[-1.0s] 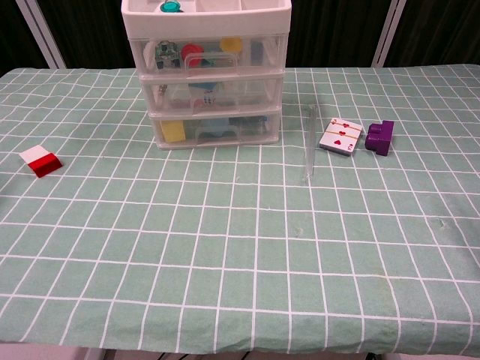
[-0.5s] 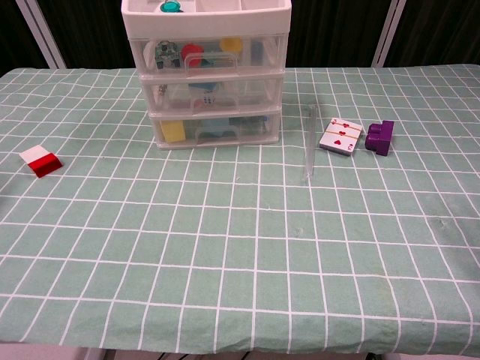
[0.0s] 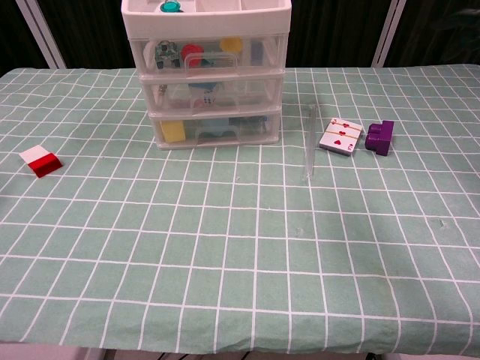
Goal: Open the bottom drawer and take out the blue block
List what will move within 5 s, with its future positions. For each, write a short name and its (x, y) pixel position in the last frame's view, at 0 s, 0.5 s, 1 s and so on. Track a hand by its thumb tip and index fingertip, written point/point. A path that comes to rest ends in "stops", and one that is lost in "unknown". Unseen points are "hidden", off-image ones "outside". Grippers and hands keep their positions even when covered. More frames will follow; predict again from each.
blue and white block: (203, 88) (203, 88) (203, 88) (203, 87) (205, 85) (209, 84) (217, 88) stops
clear plastic drawer: (215, 92) (215, 92) (215, 92) (215, 92) (217, 89) (219, 88) (228, 97) stops
white plastic drawer cabinet: (211, 72) (211, 72) (211, 72) (211, 72) (215, 70) (217, 69) (225, 72) stops
small white die: (209, 99) (209, 99) (209, 99) (209, 99) (211, 95) (215, 93) (226, 102) stops
silver robot hand with black fingers: (443, 57)/(433, 25) (325, 127)/(245, 72) (284, 137)/(213, 97) (264, 137)/(206, 106) (269, 130)/(221, 103) (276, 126)/(232, 99) (283, 131)/(240, 105) (290, 139)/(224, 103) (299, 126)/(251, 74) (283, 122)/(240, 77) (277, 126)/(238, 88)

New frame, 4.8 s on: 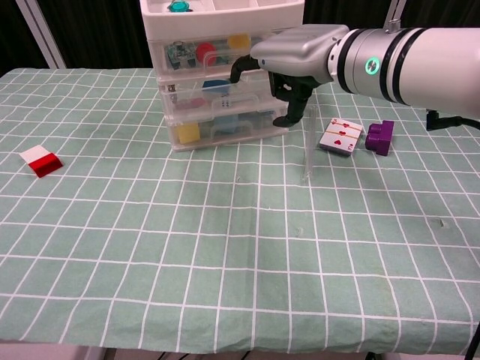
blue and white block: (217, 88) (222, 96) (234, 116) (241, 128) (241, 128) (241, 128) (241, 128) (239, 125) (237, 116) (229, 134) (228, 176)
clear plastic drawer: (228, 97) (232, 104) (245, 120) (252, 129) (252, 129) (252, 129) (252, 129) (251, 124) stops
green and white glue stick: (235, 83) (241, 88) (250, 105) (252, 116) (251, 116) (251, 116) (251, 116) (249, 112) stops
small white die: (226, 102) (232, 109) (246, 130) (255, 143) (255, 144) (255, 144) (255, 144) (259, 140) stops
silver robot hand with black fingers: (275, 123)/(233, 81) (280, 130)/(245, 98) (298, 149)/(263, 122) (314, 130)/(263, 91) (289, 116)/(242, 77) (256, 125)/(227, 96) (247, 131)/(231, 108) (245, 131)/(233, 115) (241, 124)/(230, 105) (238, 145)/(217, 120) (240, 188)/(213, 164)

